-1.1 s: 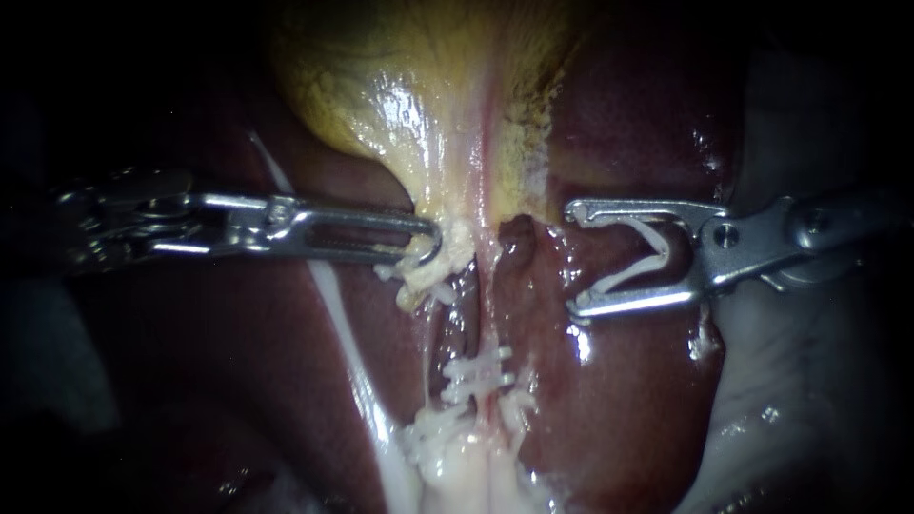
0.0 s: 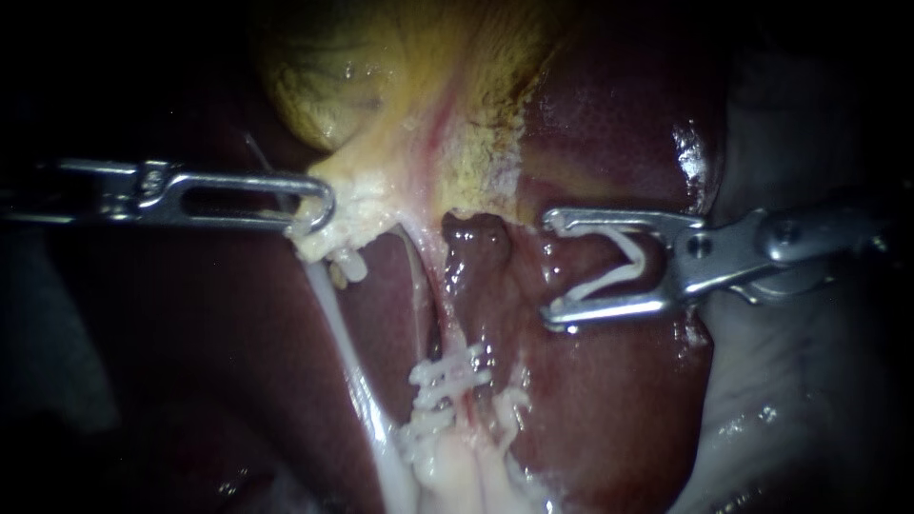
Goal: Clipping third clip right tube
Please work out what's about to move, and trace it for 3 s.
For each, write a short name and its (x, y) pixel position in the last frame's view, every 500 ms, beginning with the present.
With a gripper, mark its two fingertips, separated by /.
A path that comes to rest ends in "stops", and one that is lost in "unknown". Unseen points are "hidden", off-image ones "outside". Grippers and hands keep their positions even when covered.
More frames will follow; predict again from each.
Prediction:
white surgical clip: (600, 266) (536, 284) (477, 304) (447, 315) (435, 298) (436, 266) (436, 256)
right gripper: (544, 220)/(546, 317) (490, 245)/(483, 330) (437, 273)/(425, 346) (401, 291)/(396, 352) (387, 276)/(384, 328) (388, 250)/(386, 285) (387, 248)/(387, 266)

